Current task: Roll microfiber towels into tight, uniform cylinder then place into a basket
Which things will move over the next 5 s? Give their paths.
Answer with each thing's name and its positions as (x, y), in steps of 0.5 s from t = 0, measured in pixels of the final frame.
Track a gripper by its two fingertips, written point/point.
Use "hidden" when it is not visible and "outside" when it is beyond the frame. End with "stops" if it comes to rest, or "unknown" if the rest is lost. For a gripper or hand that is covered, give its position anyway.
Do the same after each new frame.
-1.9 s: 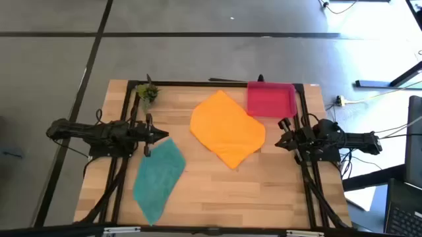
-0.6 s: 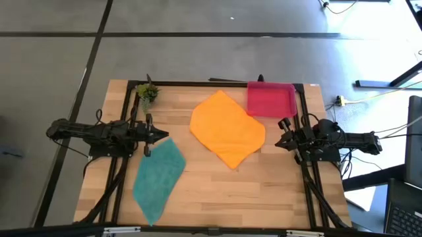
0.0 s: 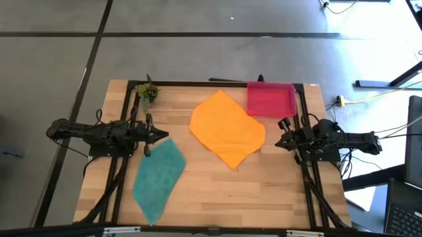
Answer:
robot's left gripper: (169, 134)/(169, 135) (169, 134)/(169, 135) (169, 133)/(169, 134) (166, 131)/(166, 132) (176, 130)/(176, 131) (182, 127)/(182, 128) (188, 129)/(188, 129) (190, 127)/(190, 128) (188, 123)/(190, 125) (188, 124)/(191, 126) (189, 132)/(190, 135)
robot's right gripper: (276, 145)/(275, 145) (276, 145)/(275, 145) (276, 146)/(276, 146) (275, 146)/(275, 146) (273, 147)/(273, 147) (274, 145)/(274, 145) (276, 144)/(275, 144) (274, 140)/(274, 140) (269, 136)/(269, 136) (264, 132)/(264, 132) (262, 132)/(262, 132)

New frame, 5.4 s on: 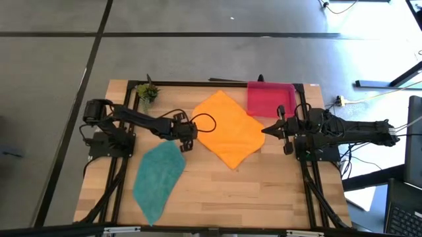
orange microfiber towel: (227, 129) (227, 129) (226, 130) (223, 130) (217, 130) (211, 130) stops
robot's left gripper: (190, 130)/(191, 133) (189, 125)/(190, 128) (192, 124)/(192, 125) (178, 131)/(178, 131) (176, 127)/(176, 128) (177, 125)/(177, 127) (189, 133)/(190, 136) (210, 163)/(209, 167) (210, 167)/(209, 171) (212, 164)/(211, 167) (214, 164)/(213, 167)
robot's right gripper: (262, 132)/(262, 132) (261, 133)/(261, 133) (261, 133)/(261, 133) (261, 134)/(261, 134) (259, 135)/(259, 135) (259, 135)/(259, 135) (259, 134)/(259, 134) (259, 137)/(259, 137) (261, 141)/(261, 141) stops

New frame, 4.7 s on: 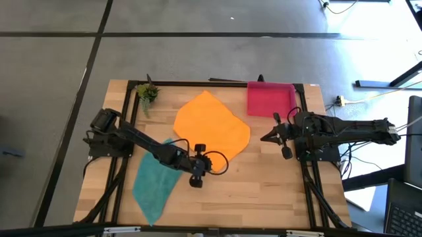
robot's left gripper: (212, 165)/(212, 168) (215, 163)/(215, 166) (216, 167)/(215, 170) (216, 172)/(216, 175) (216, 169)/(216, 172) (214, 170)/(214, 170) (215, 164)/(215, 164) (213, 151)/(213, 151) stops
robot's right gripper: (261, 141)/(260, 140) (261, 141)/(260, 140) (261, 143)/(260, 137) (261, 143)/(260, 137) (261, 143)/(260, 137) (261, 143)/(260, 137) (257, 149)/(255, 144) (241, 153)/(239, 148) (230, 155)/(229, 150) (222, 157)/(220, 153) (221, 159)/(220, 154)

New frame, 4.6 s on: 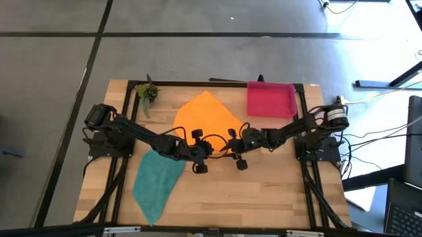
orange microfiber towel: (210, 126) (208, 126) (207, 126) (205, 125) (204, 124) (204, 123) (204, 123) (205, 124) (205, 124) (206, 127) (208, 135)
robot's left gripper: (214, 149)/(214, 149) (213, 152)/(213, 152) (212, 150)/(212, 150) (208, 146)/(208, 146) (201, 138)/(201, 138) (198, 134)/(198, 134) (198, 133)/(198, 133) (198, 134)/(198, 134) (198, 134)/(198, 134) (194, 142)/(194, 142) (190, 162)/(190, 162)
robot's right gripper: (220, 158)/(219, 153) (222, 159)/(221, 155) (223, 159)/(222, 155) (224, 156)/(223, 152) (223, 153)/(223, 148) (226, 147)/(227, 143) (230, 152)/(230, 148) (235, 151)/(237, 147) (236, 147)/(237, 147) (236, 150)/(236, 150) (235, 156)/(235, 156)

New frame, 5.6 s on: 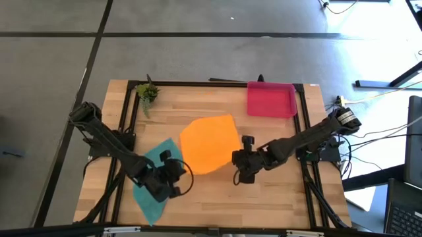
robot's left gripper: (186, 171)/(186, 171) (189, 153)/(189, 153) (184, 138)/(184, 138) (182, 131)/(182, 131) (182, 131)/(182, 131) (181, 129)/(182, 130) (181, 122)/(183, 124) (183, 133)/(185, 136) (186, 141)/(188, 143) (188, 151)/(189, 153) (197, 152)/(198, 154)
robot's right gripper: (235, 158)/(235, 157) (233, 139)/(233, 139) (229, 129)/(229, 129) (227, 125)/(227, 125) (225, 123)/(225, 122) (224, 124)/(225, 118) (221, 124)/(222, 117) (227, 147)/(227, 141) (230, 144)/(231, 139) (231, 132)/(233, 126) (231, 126)/(233, 120)

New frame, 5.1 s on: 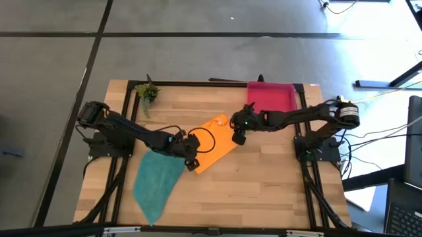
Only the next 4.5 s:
robot's left gripper: (197, 149)/(199, 151) (192, 139)/(193, 141) (191, 145)/(192, 147) (194, 153)/(195, 155) (199, 155)/(200, 157) (192, 146)/(194, 148) (192, 153)/(193, 156) (195, 158)/(196, 160) (194, 153)/(196, 156) (193, 163)/(195, 166)
robot's right gripper: (230, 128)/(232, 122) (229, 147)/(230, 141) (229, 144)/(230, 138) (228, 137)/(230, 131) (228, 129)/(229, 123) (224, 151)/(223, 145) (222, 147)/(223, 141) (223, 141)/(223, 135) (226, 149)/(225, 142) (232, 171)/(229, 165)

